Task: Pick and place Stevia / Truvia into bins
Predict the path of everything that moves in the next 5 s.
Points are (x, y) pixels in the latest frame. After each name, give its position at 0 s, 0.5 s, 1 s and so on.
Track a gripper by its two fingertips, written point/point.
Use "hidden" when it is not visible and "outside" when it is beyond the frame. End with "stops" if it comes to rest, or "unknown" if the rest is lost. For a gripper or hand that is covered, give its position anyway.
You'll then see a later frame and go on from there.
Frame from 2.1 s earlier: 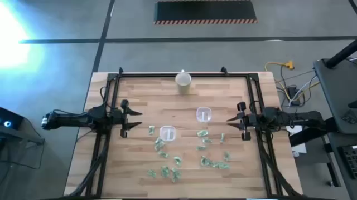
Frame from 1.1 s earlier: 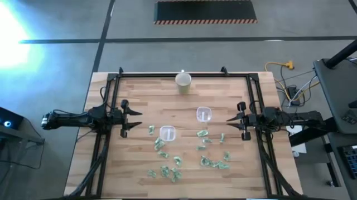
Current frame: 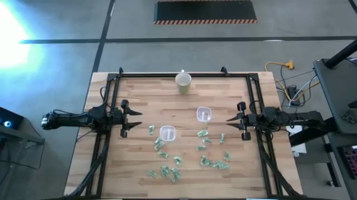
robot's left gripper: (142, 115)/(142, 122) (142, 115)/(142, 122) (142, 115)/(142, 122) (142, 115)/(142, 122) (142, 114)/(142, 121) (145, 120)/(145, 126) (147, 123)/(147, 129) (149, 125)/(149, 131) (150, 126)/(151, 131) (151, 130)/(151, 136) (149, 129)/(149, 133)

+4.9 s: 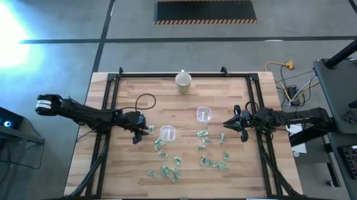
green sweetener packet: (151, 130) (153, 129) (155, 128) (158, 128) (162, 128) (166, 128) (167, 133) stops
robot's left gripper: (148, 129)/(149, 133) (151, 128)/(151, 132) (152, 129)/(152, 131) (153, 128)/(153, 128) (158, 124)/(158, 124) (164, 130)/(164, 130) (165, 130)/(164, 134) (164, 124)/(163, 130) (162, 123)/(161, 129) stops
robot's right gripper: (223, 126)/(223, 124) (223, 126)/(223, 124) (223, 126)/(223, 124) (223, 126)/(223, 124) (223, 126)/(223, 124) (223, 126)/(223, 124) (223, 126)/(223, 125) (223, 135)/(222, 133) (224, 137)/(223, 135) (228, 136)/(229, 135) (222, 137)/(224, 135)

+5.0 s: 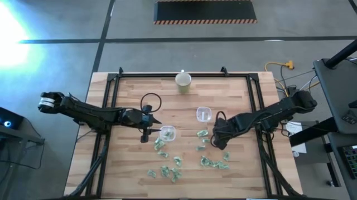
robot's left gripper: (161, 123)/(161, 129) (161, 123)/(161, 129) (161, 123)/(161, 129) (161, 123)/(161, 129) (161, 123)/(161, 129) (161, 123)/(161, 129) (161, 123)/(161, 129) (161, 123)/(161, 129) (158, 133)/(156, 139) (155, 136)/(154, 142) (155, 139)/(155, 143)
robot's right gripper: (222, 137)/(224, 135) (222, 140)/(226, 135) (221, 141)/(226, 136) (223, 138)/(223, 138) (221, 136)/(221, 136) (209, 119)/(209, 119) (208, 114)/(208, 114) (207, 112)/(208, 110) (206, 120)/(208, 116) (207, 123)/(209, 119) (208, 123)/(209, 120)

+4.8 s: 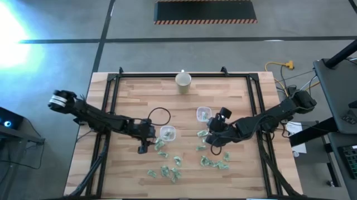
green sweetener packet: (158, 141) (158, 141) (158, 141) (161, 136) (164, 131) (166, 130) (167, 132) stops
robot's left gripper: (156, 138)/(155, 143) (155, 140)/(155, 143) (156, 141)/(155, 143) (151, 138)/(151, 138) (158, 130)/(158, 130) (165, 131)/(165, 131) (166, 128)/(165, 132) stops
robot's right gripper: (208, 123)/(209, 120) (208, 123)/(210, 120) (209, 123)/(210, 121) (211, 123)/(212, 121) (210, 123)/(212, 121) (210, 123)/(211, 121) (210, 126)/(211, 124) (208, 143)/(208, 140) stops

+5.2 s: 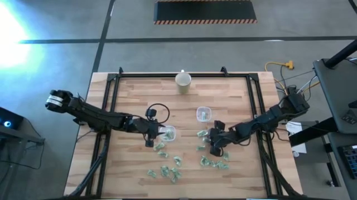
green sweetener packet: (207, 141) (206, 137) (205, 124) (205, 112) (204, 111) (203, 115) stops
green sweetener packet: (160, 146) (160, 146) (160, 146) (160, 146) (160, 146) (160, 146) (160, 146) (160, 146) (160, 146) (158, 144) (155, 140)
robot's left gripper: (165, 127)/(165, 132) (165, 127)/(164, 132) (165, 127)/(164, 132) (165, 127)/(164, 132) (165, 127)/(164, 132) (165, 127)/(164, 132) (155, 130)/(155, 135) (155, 140)/(155, 145) (157, 144)/(156, 148) (156, 145)/(156, 147) (150, 144)/(150, 144)
robot's right gripper: (207, 141)/(208, 138) (207, 139)/(207, 139) (204, 122)/(204, 122) (205, 111)/(205, 111) (204, 112)/(204, 112) (203, 114)/(205, 110) (205, 118)/(207, 114) (206, 124)/(207, 120) stops

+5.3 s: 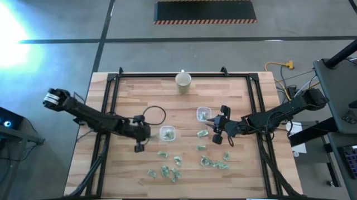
green sweetener packet: (153, 138) (161, 134) (166, 132) stops
green sweetener packet: (202, 133) (202, 133) (202, 133) (202, 133) (202, 133) (202, 133) (202, 133) (202, 134) (202, 136) (201, 132) (202, 114)
robot's left gripper: (150, 136)/(150, 136) (161, 130)/(161, 130) (164, 130)/(164, 130) (164, 129)/(164, 131) (164, 127)/(164, 132) stops
robot's right gripper: (206, 123)/(207, 121) (206, 123)/(207, 121) (206, 123)/(207, 121) (206, 123)/(207, 121) (205, 136)/(205, 134) (204, 139)/(204, 135) (204, 137)/(205, 132) (204, 135)/(205, 131) (205, 136)/(205, 135) (201, 135)/(201, 135) (205, 111)/(205, 111)

